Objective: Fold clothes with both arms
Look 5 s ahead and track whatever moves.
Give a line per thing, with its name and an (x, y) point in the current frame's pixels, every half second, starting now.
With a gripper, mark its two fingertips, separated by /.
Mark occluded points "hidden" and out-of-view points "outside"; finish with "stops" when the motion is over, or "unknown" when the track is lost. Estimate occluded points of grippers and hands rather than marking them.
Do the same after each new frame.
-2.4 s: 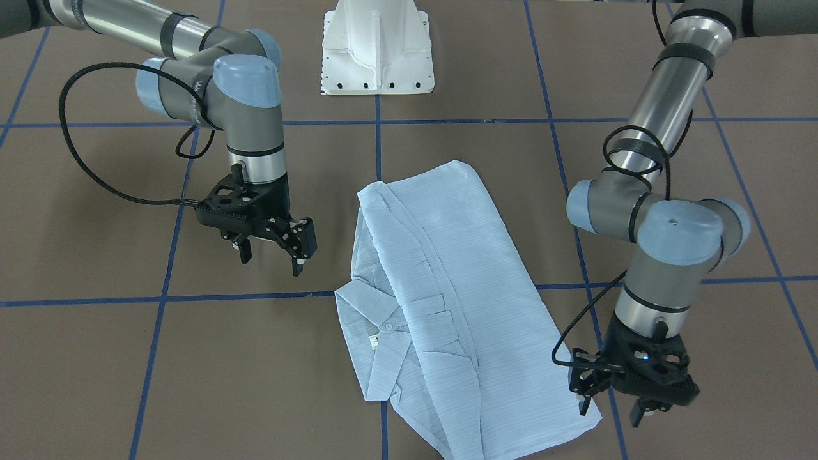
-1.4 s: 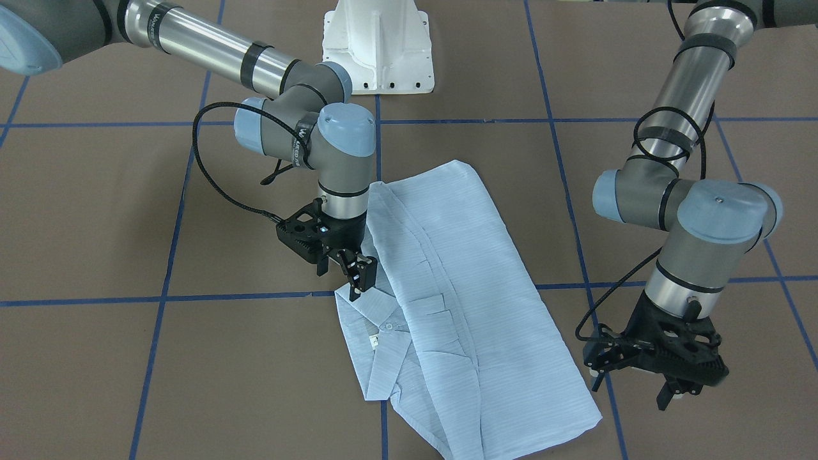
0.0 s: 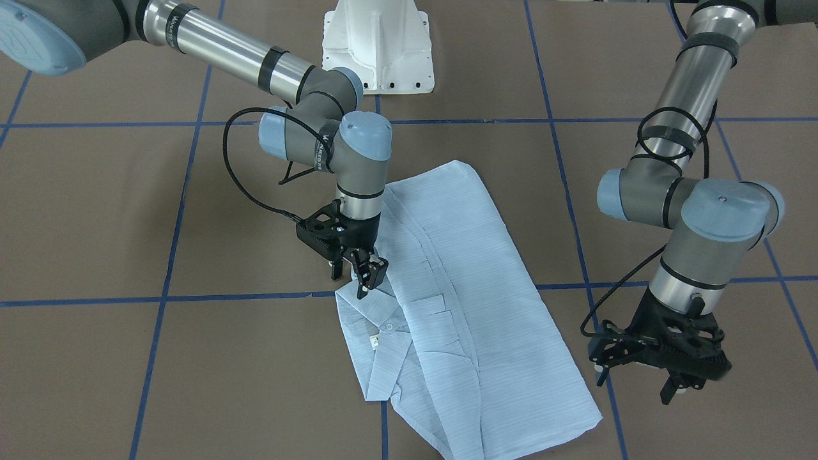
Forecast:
light blue shirt: (454, 319) (454, 319) (454, 319) (446, 317) (435, 314) (407, 303) (382, 293) stops
robot's left gripper: (660, 399)/(600, 382) (660, 396)/(602, 379) (661, 395)/(603, 378) (661, 395)/(602, 378) (659, 394)/(601, 377) (640, 385)/(584, 368) (607, 360)/(555, 341) (589, 349)/(539, 330) (591, 347)/(541, 328) (595, 345)/(545, 326) (597, 343)/(547, 325)
robot's right gripper: (361, 296)/(338, 279) (363, 298)/(340, 280) (366, 295)/(342, 279) (351, 289)/(350, 288) (344, 282)/(343, 282) (302, 240)/(302, 240) (283, 227)/(281, 226) (319, 222)/(284, 212) (361, 200)/(316, 188) (385, 204)/(340, 196) (386, 227)/(334, 231)

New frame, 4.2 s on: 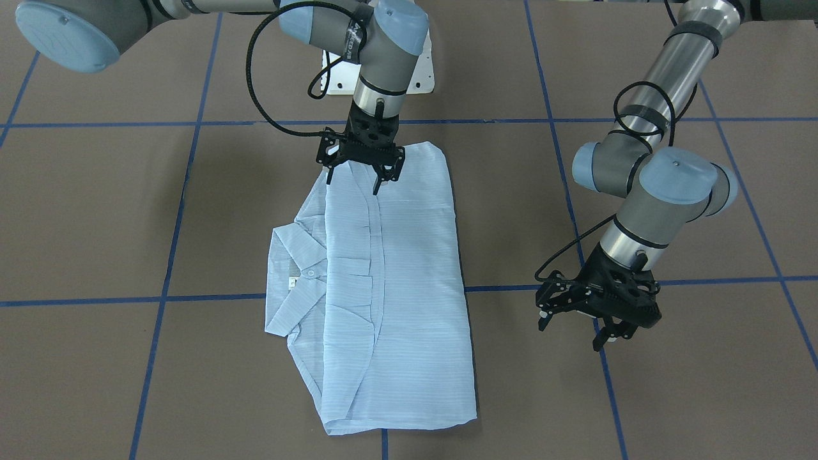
robot's right gripper: (371, 193)/(329, 184) (390, 214)/(340, 208) (373, 226)/(322, 230) (369, 201)/(327, 209) (381, 190)/(345, 201) (382, 185)/(348, 196) (374, 182)/(341, 192) (360, 185)/(330, 193) (342, 189)/(312, 196) (318, 185)/(316, 185) (324, 191)/(321, 191)

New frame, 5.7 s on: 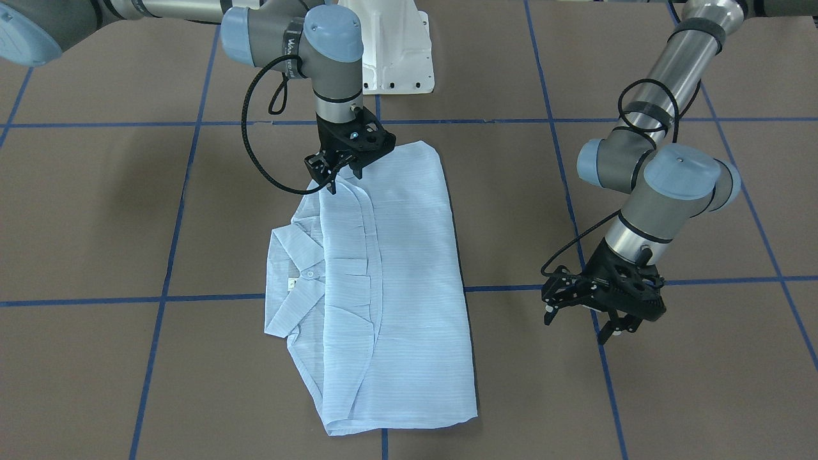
robot's right gripper: (357, 177)/(333, 191) (354, 173)/(335, 187) (347, 177)/(341, 182) (324, 178)/(324, 178) (284, 170)/(284, 171) (302, 171)/(277, 169) (328, 194)/(282, 196) (341, 205)/(304, 213) (333, 208)/(300, 218) (279, 242)/(243, 252) (219, 224)/(173, 231)

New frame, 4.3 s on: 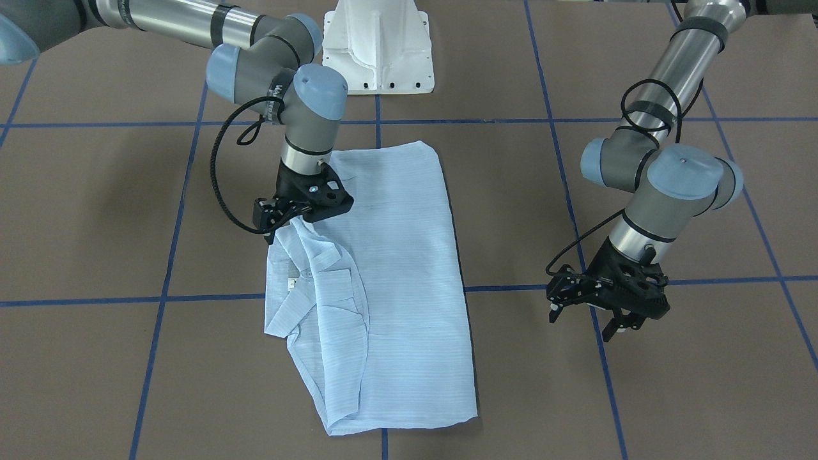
robot's left gripper: (601, 338)/(553, 320) (600, 337)/(552, 320) (596, 336)/(548, 319) (593, 335)/(545, 318) (596, 331)/(549, 315) (601, 327)/(555, 313) (605, 324)/(560, 310) stops
robot's right gripper: (306, 229)/(272, 240) (231, 237)/(190, 246) (253, 221)/(200, 227) (330, 258)/(281, 264) (353, 277)/(314, 288) (346, 270)/(325, 280) (335, 280)/(323, 288) (338, 287)/(325, 295) (341, 284)/(328, 292) (331, 288)/(331, 288) (310, 301)/(310, 301)

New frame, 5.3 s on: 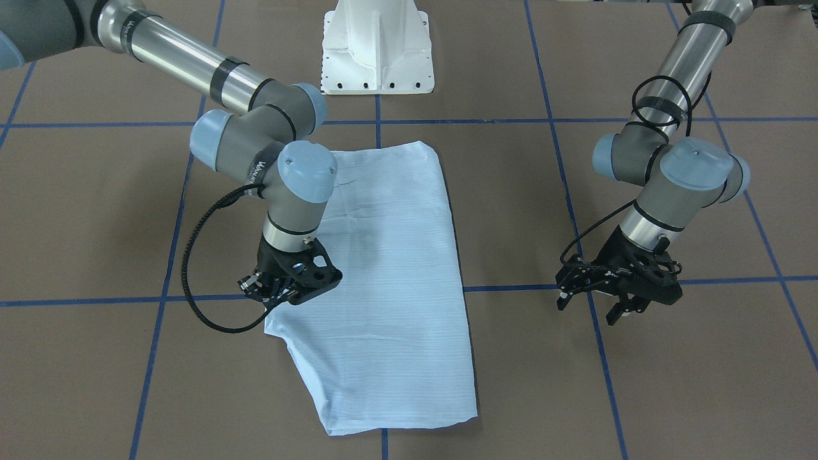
robot's left gripper: (606, 321)/(560, 307) (603, 321)/(558, 307) (580, 304)/(535, 286) (496, 230)/(454, 214) (454, 175)/(413, 167) (447, 167)/(412, 161) (434, 168)/(426, 166) stops
robot's right gripper: (271, 304)/(271, 304) (246, 296)/(245, 297) (278, 283)/(243, 290) (255, 233)/(203, 238) (237, 214)/(187, 216) (236, 213)/(187, 215) (239, 212)/(190, 214) (274, 193)/(231, 189) (312, 168)/(285, 154) (337, 160)/(312, 141) (352, 165)/(327, 146)

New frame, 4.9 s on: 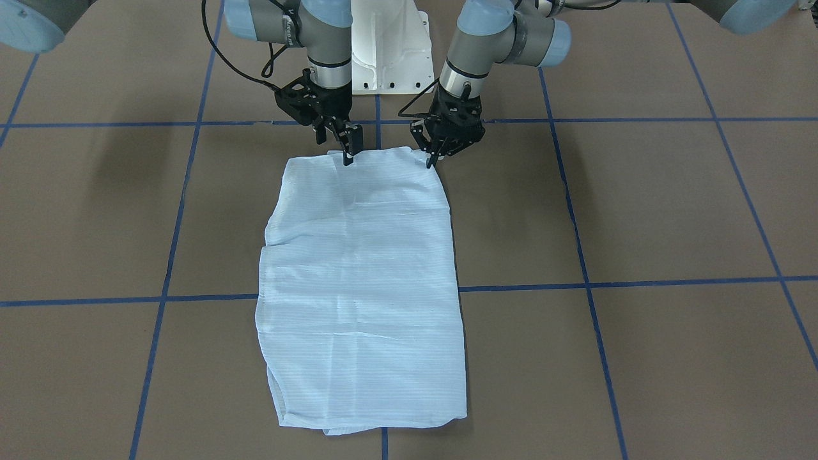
light blue shirt: (363, 293) (363, 293) (363, 293) (363, 288) (366, 265) (368, 242) (371, 236) (374, 254) (377, 271) (378, 276) (379, 279)
robot's left gripper: (429, 167)/(429, 167) (429, 167)/(429, 167) (429, 166)/(429, 166) (428, 165)/(428, 165) (424, 158)/(423, 158) (419, 129)/(419, 128) (426, 88)/(425, 88) (449, 169)/(449, 169) (458, 265)/(457, 265) (463, 314)/(463, 314) (493, 323)/(461, 317)
robot's right gripper: (348, 164)/(323, 144) (354, 170)/(330, 151) (350, 173)/(333, 159) (345, 176)/(336, 168) (337, 177)/(337, 177) (333, 136)/(333, 136) (324, 107)/(324, 106) (336, 160)/(335, 160) (345, 249)/(344, 248) (354, 320)/(348, 316) (372, 338)/(335, 319)

